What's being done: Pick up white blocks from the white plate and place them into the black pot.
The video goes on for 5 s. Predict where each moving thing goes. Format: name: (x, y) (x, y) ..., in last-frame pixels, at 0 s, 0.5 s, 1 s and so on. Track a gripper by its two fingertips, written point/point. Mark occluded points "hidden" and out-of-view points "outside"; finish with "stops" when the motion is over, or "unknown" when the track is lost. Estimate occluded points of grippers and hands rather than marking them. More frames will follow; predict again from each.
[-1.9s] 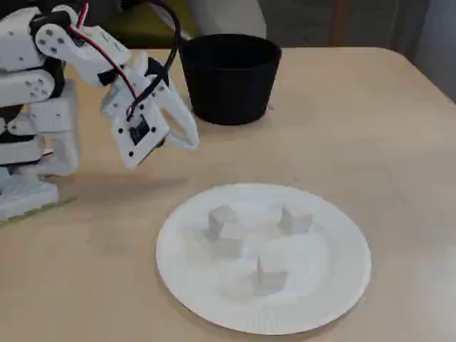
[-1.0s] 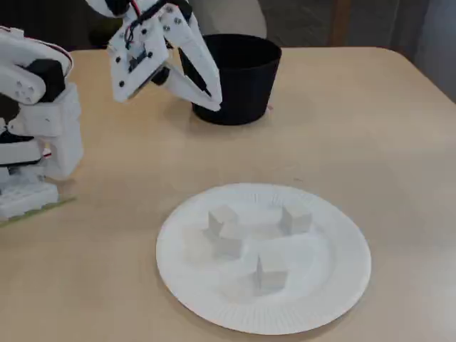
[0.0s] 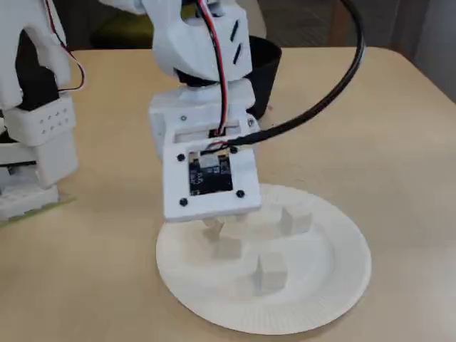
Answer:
white block: (271, 271) hidden hidden hidden (324, 220) (279, 4) hidden hidden hidden hidden hidden
gripper: (215, 226)/(233, 224) (222, 248)/(293, 242) (243, 264)/(310, 263) (260, 278)/(280, 279) (313, 226)/(336, 223) (268, 14)/(280, 4) (229, 46)/(238, 38) (233, 48)/(245, 36) (253, 93)/(253, 93) (188, 190)/(190, 190) (176, 214)/(234, 224)

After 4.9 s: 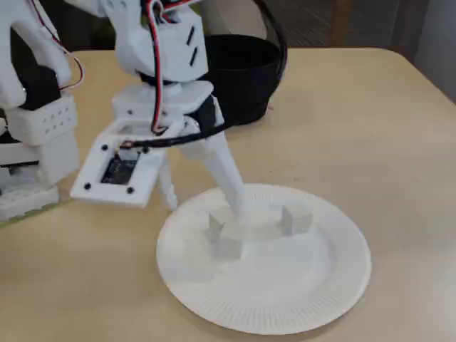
white block: (230, 241) (230, 241) (233, 241) (250, 242) (336, 56) hidden hidden hidden hidden hidden hidden
gripper: (175, 209)/(235, 216) (194, 235)/(245, 245) (222, 244)/(270, 251) (245, 248)/(262, 251) (338, 63)/(354, 47) (245, 5)/outside (231, 47)/(237, 34) (248, 49)/(250, 47) (242, 132)/(242, 132) (260, 182)/(279, 172) (269, 213)/(312, 195)

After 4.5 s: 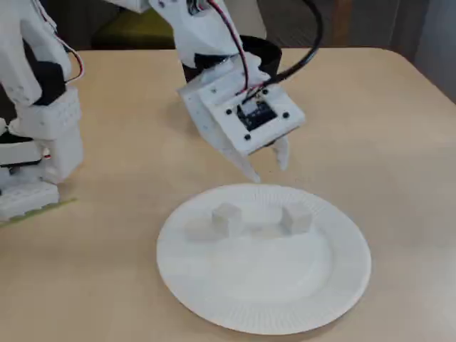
white block: (296, 219) (296, 218) (295, 218) (294, 216) (267, 111) (245, 28) hidden hidden hidden hidden hidden
gripper: (260, 182)/(279, 172) (269, 213)/(312, 195) (277, 228)/(311, 215) (287, 224)/(303, 217) (338, 15)/outside (240, 51)/(246, 39) (232, 52)/(245, 24) (256, 74)/(256, 74) (216, 126)/(216, 126) (197, 149)/(197, 149) (189, 177)/(222, 185)

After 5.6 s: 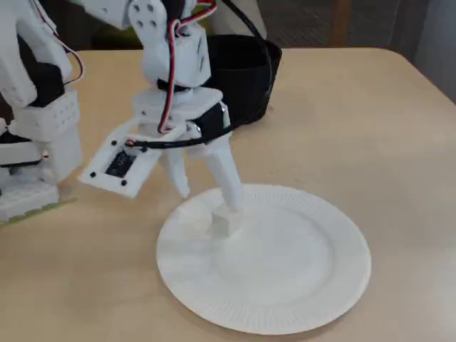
gripper: (187, 200)/(232, 214) (201, 221)/(241, 233) (214, 225)/(247, 233) (222, 221)/(237, 225) (330, 117)/(346, 106) outside (220, 15)/(223, 1) (224, 32)/(228, 19) (242, 37)/(250, 12) (254, 8)/(254, 8) (199, 86)/(199, 86)

